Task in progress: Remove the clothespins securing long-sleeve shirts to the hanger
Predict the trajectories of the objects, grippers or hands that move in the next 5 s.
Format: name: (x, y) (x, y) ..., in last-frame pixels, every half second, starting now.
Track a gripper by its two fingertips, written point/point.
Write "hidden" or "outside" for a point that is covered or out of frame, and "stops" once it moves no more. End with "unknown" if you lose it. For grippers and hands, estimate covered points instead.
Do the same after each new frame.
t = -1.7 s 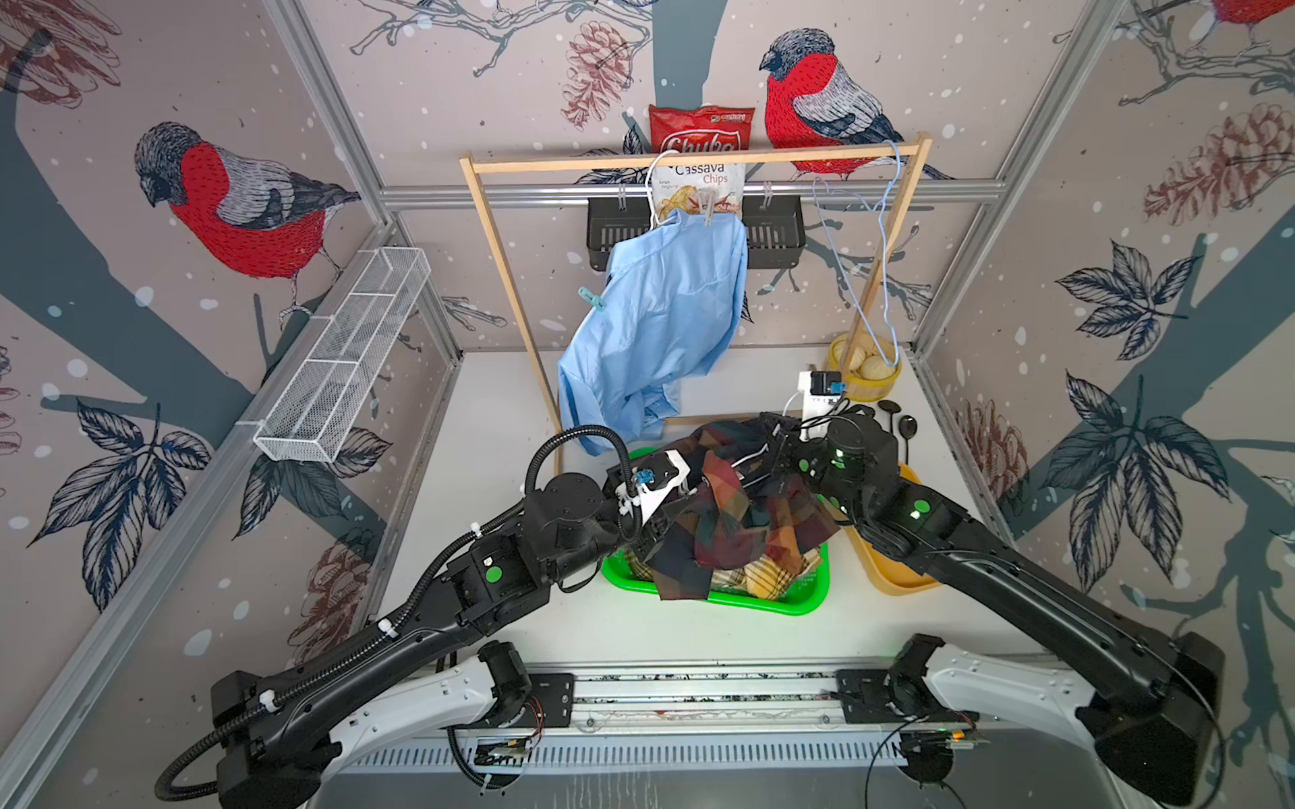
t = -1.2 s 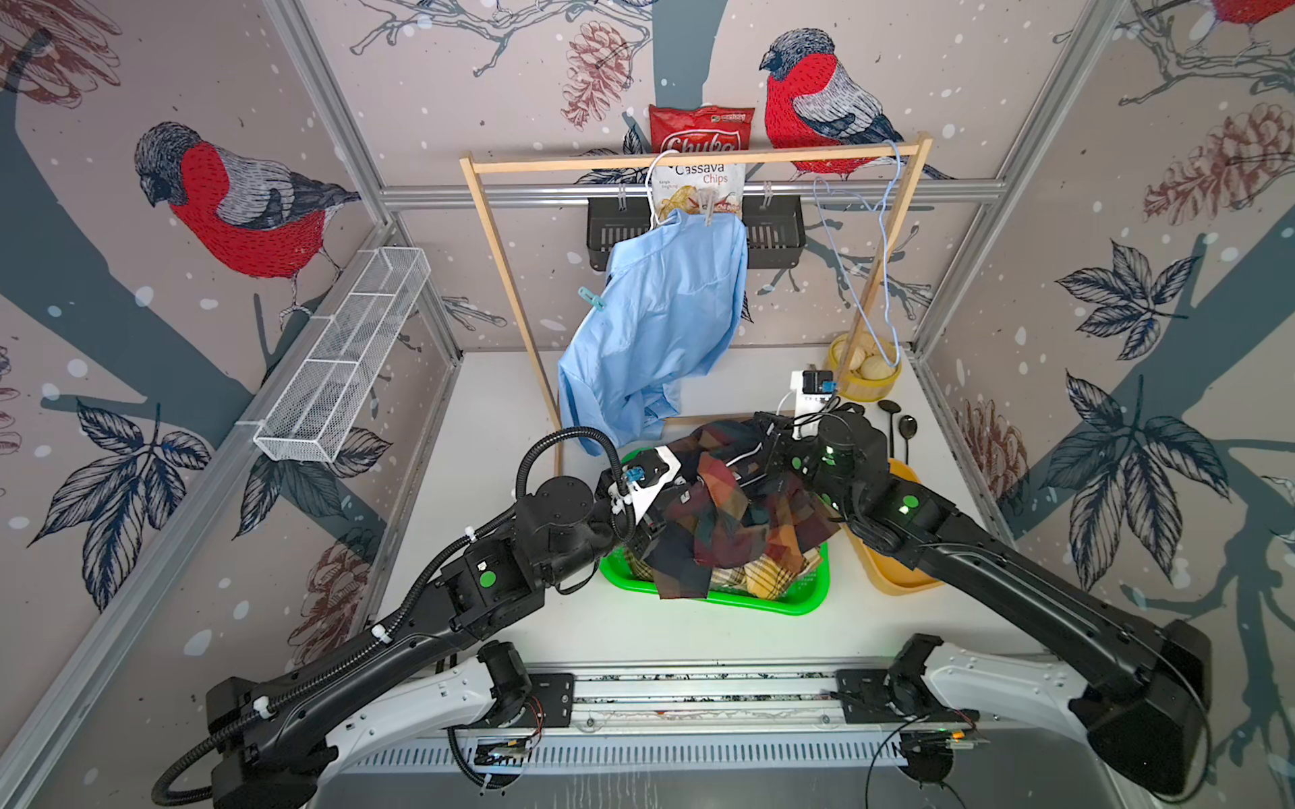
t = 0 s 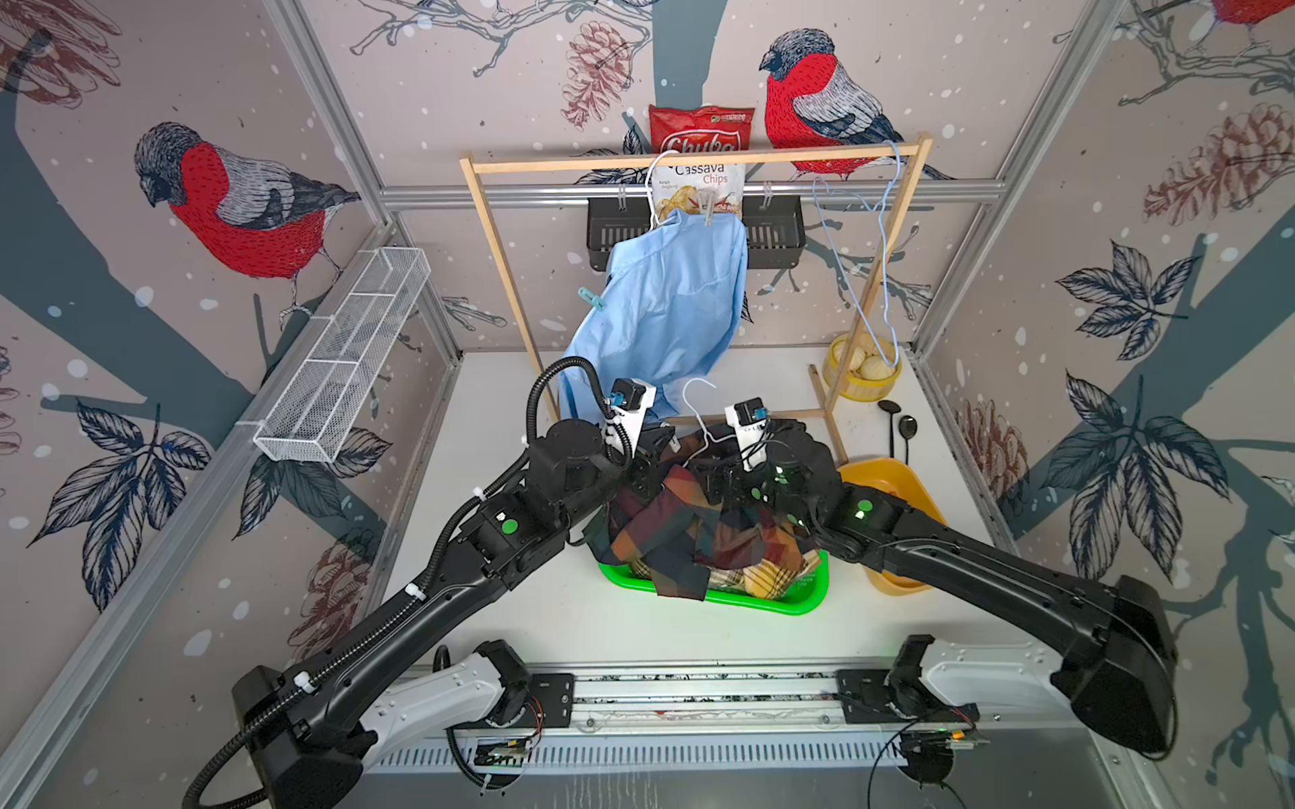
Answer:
robot's left gripper: (666, 426)/(671, 429) (682, 435)/(687, 438) (686, 439)/(691, 441) (685, 438)/(696, 443) (646, 418)/(680, 431) (637, 449)/(670, 463) (637, 459)/(669, 473) (632, 468)/(663, 481) (630, 473)/(661, 488) (636, 477)/(668, 496) (632, 471)/(667, 498)
robot's right gripper: (689, 464)/(726, 448) (678, 459)/(712, 439) (679, 453)/(707, 436) (681, 453)/(689, 447) (738, 438)/(745, 436) (874, 471)/(881, 477) (849, 453)/(876, 473) (703, 418)/(745, 414) (682, 419)/(716, 414) (698, 417)/(706, 415) (730, 407)/(736, 406)

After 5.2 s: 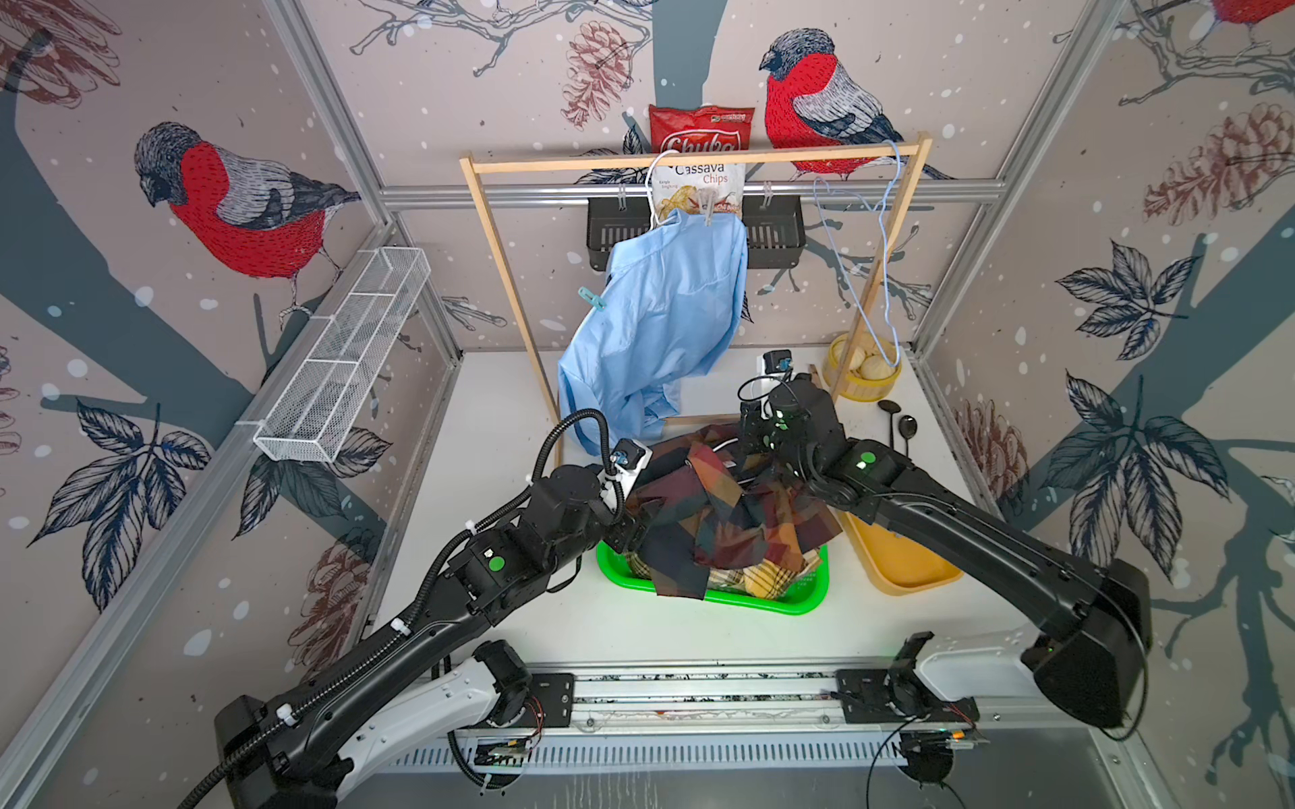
white wire hanger: (735, 449) (747, 447) (769, 439) (770, 446) (766, 448) (760, 447) (757, 443) (752, 441) (744, 443) (740, 443) (732, 437)
robot's left gripper: (627, 473)/(662, 501) (651, 489)/(654, 492) (616, 459)/(618, 460) (602, 455)/(604, 456) (624, 462)/(626, 463) (655, 509)/(664, 513) (627, 458)/(661, 485) (641, 468)/(664, 513) (676, 473)/(686, 493) (681, 478)/(683, 481) (659, 473)/(660, 475)
robot's right gripper: (741, 405)/(747, 404) (761, 400)/(765, 400) (797, 400)/(800, 400) (818, 403)/(821, 404) (798, 395)/(801, 395) (786, 393)/(789, 393) (786, 383)/(789, 383) (773, 386)/(776, 386) (767, 389)/(770, 389) (765, 390)/(770, 390) (752, 388)/(794, 390)

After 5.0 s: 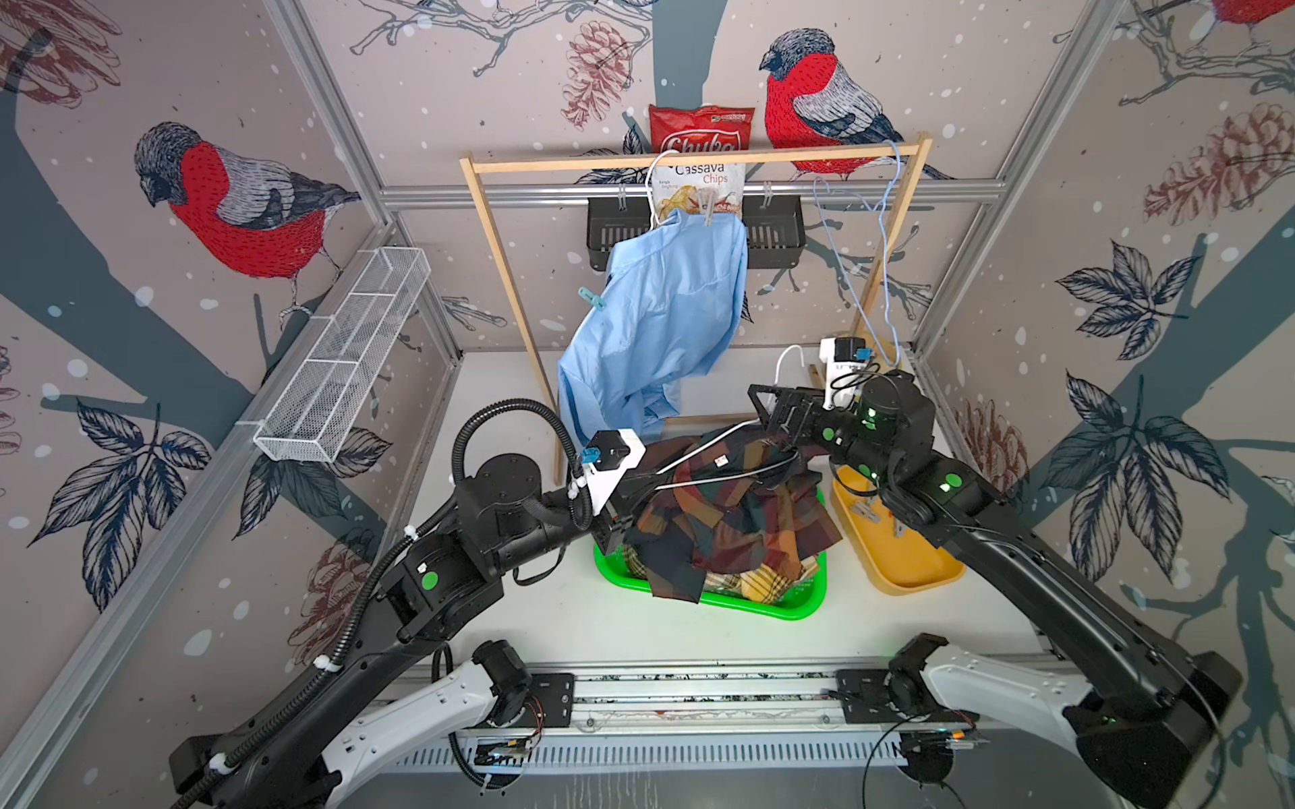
white wire hanger: (735, 435) (698, 467) (654, 393) (687, 308) (730, 229) (751, 229) (757, 240) stops
robot's left gripper: (662, 473)/(663, 475) (604, 477)/(606, 479) (576, 445)/(579, 447) (620, 363)/(622, 365) (675, 285)/(677, 286) (704, 281)/(707, 282) (685, 291)/(714, 306) (638, 312)/(694, 341) (612, 423)/(658, 447) (590, 428)/(638, 445) (580, 423)/(629, 435)
robot's right gripper: (751, 389)/(793, 390) (784, 378)/(826, 381) (822, 375)/(867, 391) (811, 407)/(853, 426) (803, 417)/(843, 435) (809, 419)/(848, 437) (813, 421)/(852, 441) (800, 433)/(833, 457) (778, 432)/(785, 436) (727, 429)/(728, 429) (696, 460)/(698, 460)

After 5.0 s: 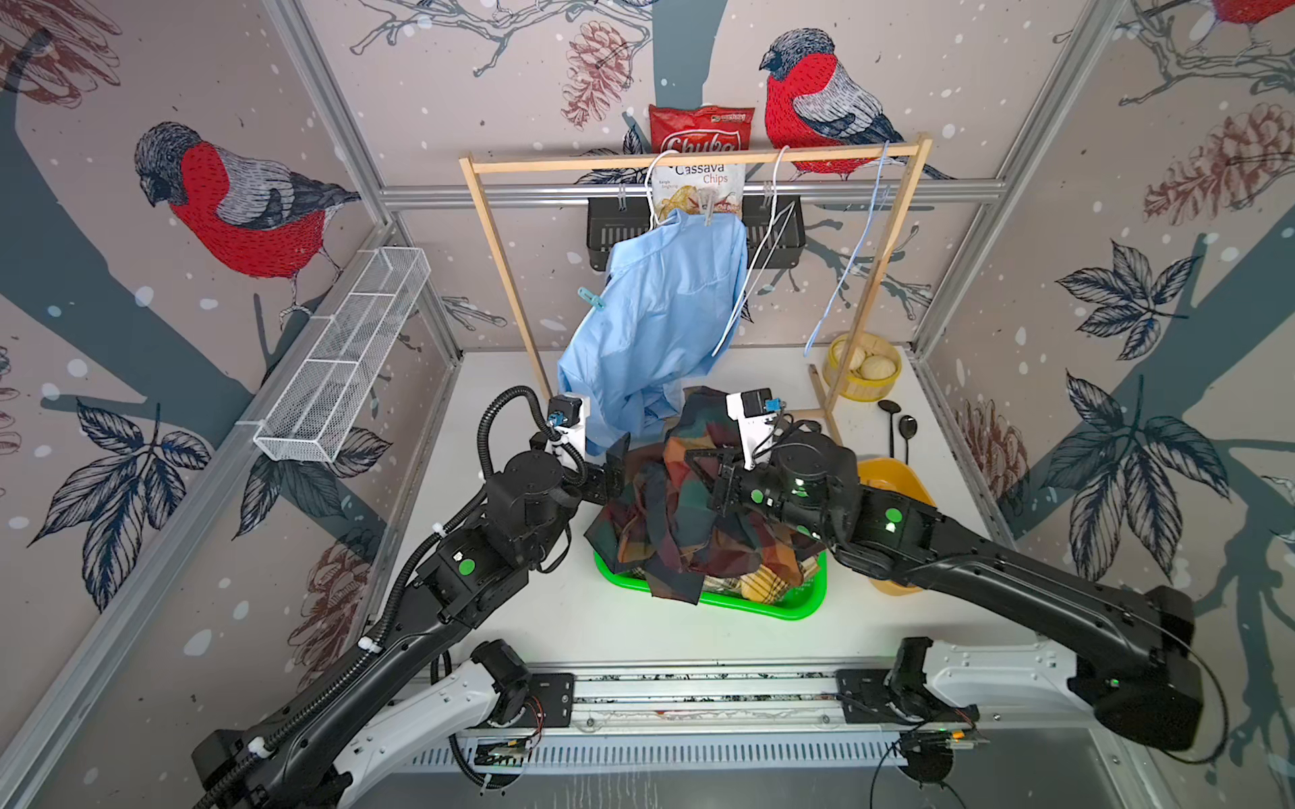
green basket: (712, 536) (712, 536) (719, 522) (719, 516) (714, 518) (714, 518) (714, 518) (711, 514) (700, 504) (724, 514) (728, 516)
robot's left gripper: (578, 424)/(627, 435) (623, 449)/(664, 463) (638, 510)/(674, 518) (640, 515)/(675, 516) (636, 518)/(672, 520) (641, 522)/(677, 525) (645, 514)/(682, 519) (630, 508)/(668, 516) (606, 473)/(649, 481) (537, 359)/(587, 362) (552, 319)/(585, 331)
robot's right gripper: (687, 454)/(688, 454) (703, 512)/(704, 512) (707, 515)/(712, 516) (714, 492)/(750, 493) (786, 439)/(828, 452) (737, 431)/(759, 436) (709, 478)/(714, 478) (702, 500)/(706, 500) (684, 490)/(699, 491) (699, 499)/(731, 499) (716, 477)/(754, 473)

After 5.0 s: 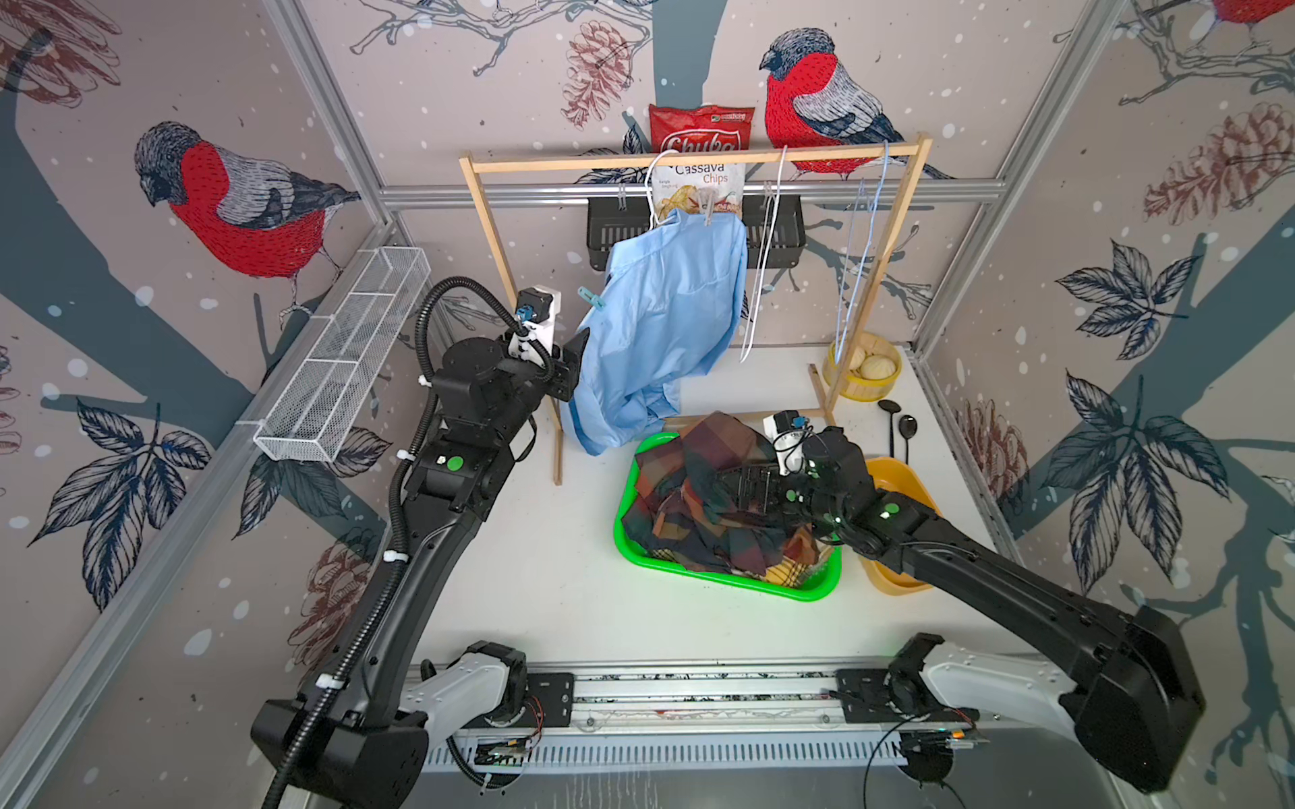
dark plaid shirt: (714, 500) (714, 500) (714, 500) (714, 500) (714, 500) (713, 500) (707, 504) (682, 521) (666, 526) stops
light blue shirt: (652, 328) (652, 328) (654, 327) (651, 320) (636, 308) (624, 310) (611, 319) (605, 324) (606, 322) (611, 315) (608, 303)
white wire hanger: (664, 231) (664, 231) (665, 230) (656, 217) (635, 189) (623, 172) (612, 163) (609, 159) (611, 152) stops
teal clothespin: (589, 297) (589, 297) (592, 296) (589, 284) (569, 255) (550, 241) (532, 237) (525, 231) (529, 222) (532, 210) (518, 213)
green basket: (728, 516) (728, 516) (728, 516) (728, 516) (728, 516) (728, 516) (723, 518) (698, 528) (680, 538) stops
robot's left gripper: (555, 319)/(587, 331) (586, 318)/(603, 327) (598, 322)/(600, 323) (589, 304)/(591, 305) (573, 276)/(575, 276) (547, 256)/(549, 257) (535, 264)/(537, 265) (526, 257)/(529, 258) (531, 249)/(533, 249) (532, 233)/(535, 234) (523, 230)/(526, 231)
robot's right gripper: (717, 477)/(755, 473) (731, 474)/(768, 471) (733, 476)/(770, 474) (731, 477)/(767, 476) (713, 468)/(752, 462) (678, 472)/(721, 458) (691, 489)/(738, 480) (635, 546)/(678, 528) (652, 506)/(702, 491) (615, 522)/(661, 486) (501, 516)/(543, 473)

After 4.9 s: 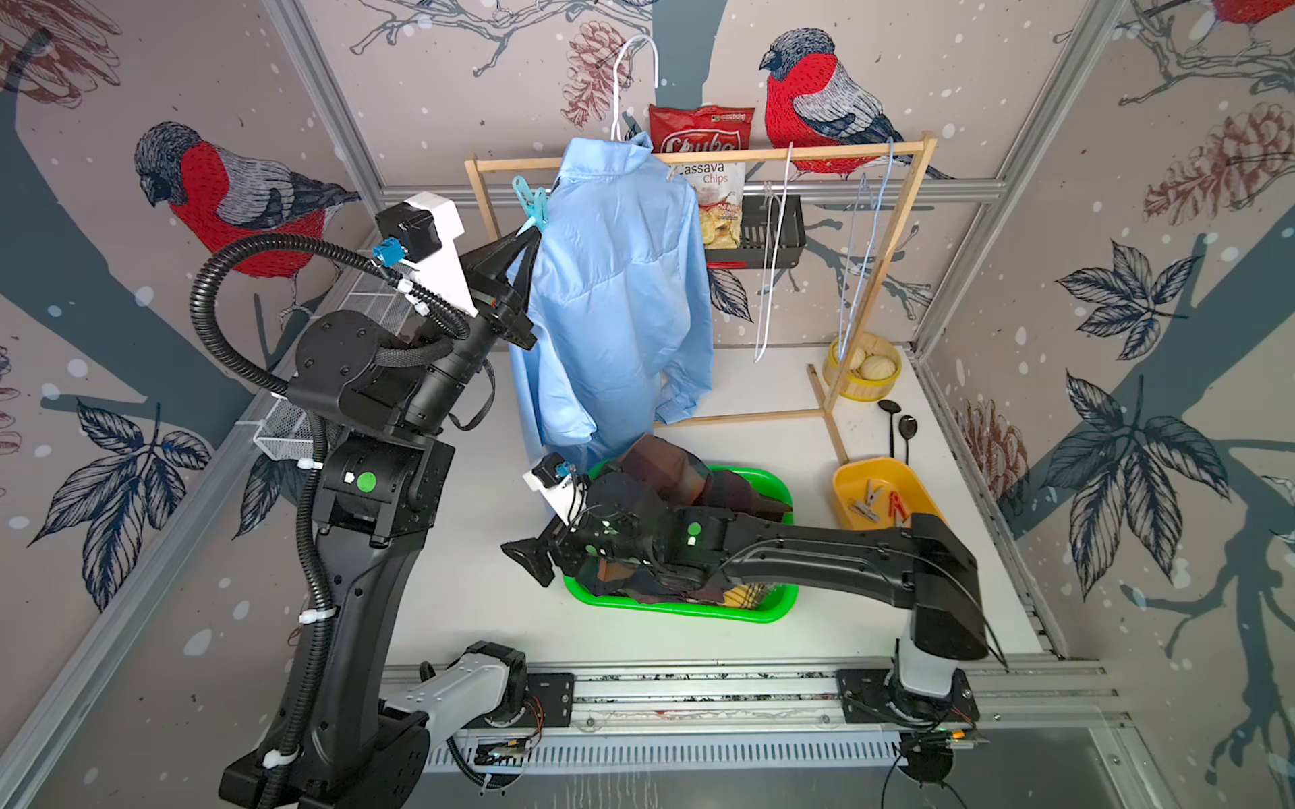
white wire hanger: (773, 253) (779, 267) (785, 277) (782, 279) (790, 278) (795, 278) stops
light blue shirt: (613, 305) (590, 294) (597, 296) (619, 309) (616, 322) (607, 337) (627, 381) (671, 455) (674, 487) stops
white wire hanger: (615, 140) (579, 173) (584, 202) (610, 221) (602, 222) (583, 220) (598, 273) (644, 379) (647, 424) stops
teal clothespin: (530, 202) (468, 256) (470, 289) (497, 306) (466, 328) (412, 358) (442, 389) (555, 423) (581, 446) stops
wooden clothes rack: (700, 299) (693, 312) (690, 326) stops
robot's left gripper: (529, 228)/(532, 229) (478, 274)/(481, 276) (467, 321)/(469, 323) (510, 318)/(513, 319) (498, 351)/(501, 354) (403, 380)/(406, 383) (477, 384)/(480, 386) (564, 441)/(566, 442) (581, 467)/(582, 468) (582, 462)/(584, 462) (587, 458)/(589, 459)
robot's right gripper: (503, 545)/(544, 495) (527, 372)/(578, 350) (579, 329)/(635, 316) (605, 359)/(660, 346) (634, 355)/(693, 346) (623, 338)/(697, 324) (640, 402)/(711, 384) (666, 470)/(719, 460) (647, 531)/(693, 514) (645, 564)/(679, 537) (704, 493)/(735, 473)

